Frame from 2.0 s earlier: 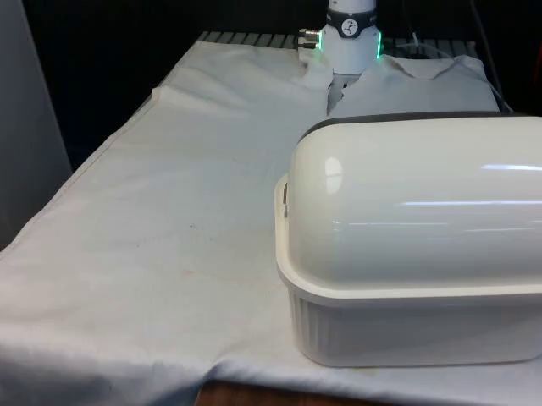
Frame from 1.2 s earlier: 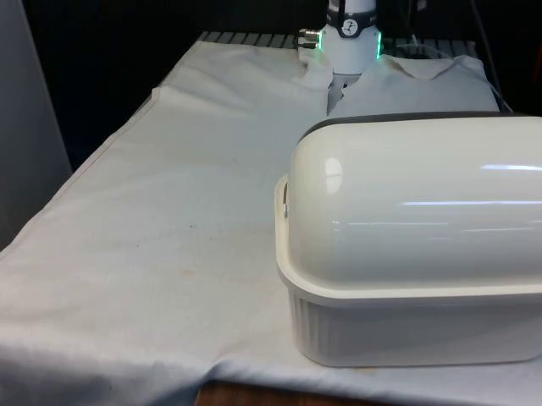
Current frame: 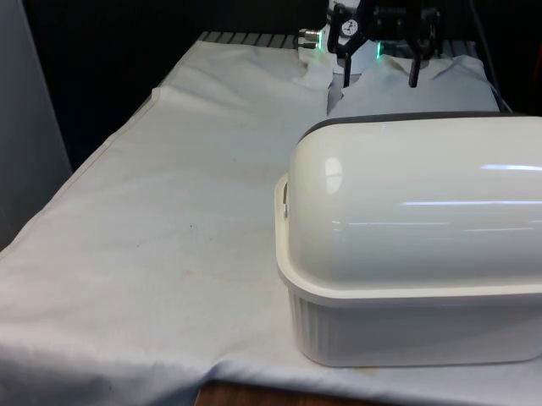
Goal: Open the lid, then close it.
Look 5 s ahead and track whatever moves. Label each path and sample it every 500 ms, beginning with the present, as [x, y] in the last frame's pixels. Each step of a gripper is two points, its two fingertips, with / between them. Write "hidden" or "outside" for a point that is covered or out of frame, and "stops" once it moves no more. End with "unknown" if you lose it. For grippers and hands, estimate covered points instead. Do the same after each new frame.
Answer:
black two-finger gripper: [346, 86]/[412, 86] [347, 110]/[416, 109] [349, 133]/[419, 131] [352, 147]/[422, 145] [358, 150]/[417, 148] [382, 158]/[396, 158] [390, 157]/[401, 157] [399, 157]/[407, 157] [404, 157]/[411, 157] [408, 157]/[415, 157] [410, 155]/[417, 155]

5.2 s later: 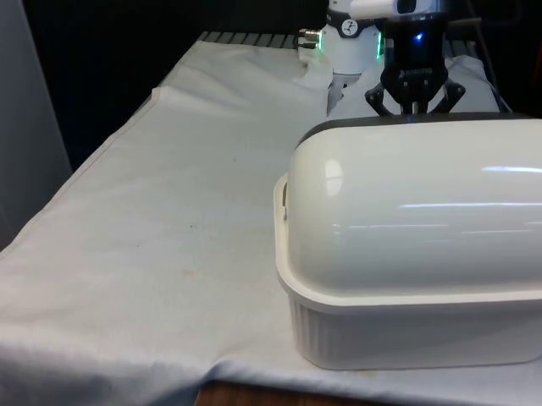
gray lid with copper handle: [417, 144] [418, 142] [418, 140] [420, 138] [422, 136] stops
black two-finger gripper: [410, 155]/[417, 155] [412, 145]/[418, 145] [415, 133]/[422, 133] [420, 122]/[426, 122] [424, 111]/[431, 111] [429, 105]/[437, 105] [435, 81]/[443, 81] [441, 48]/[451, 48] [448, 18]/[459, 18] [445, 9]/[471, 9] [437, 12]/[488, 12]

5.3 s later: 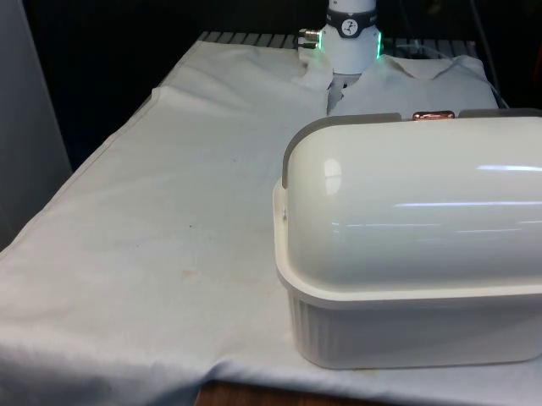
black two-finger gripper: [432, 14]/[498, 14] [417, 40]/[522, 38] [415, 53]/[517, 50] [456, 66]/[478, 65] [457, 91]/[468, 91] [452, 104]/[462, 104] [447, 117]/[456, 117] [443, 123]/[451, 123] [440, 124]/[446, 124] [434, 125]/[440, 125] [427, 126]/[434, 126]

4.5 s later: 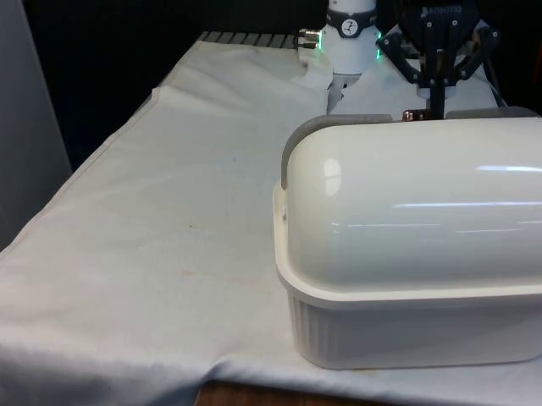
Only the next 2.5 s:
black two-finger gripper: [434, 125]/[440, 125] [427, 126]/[434, 126] [424, 128]/[431, 128] [424, 134]/[431, 134] [424, 134]/[430, 134] [421, 129]/[428, 129]

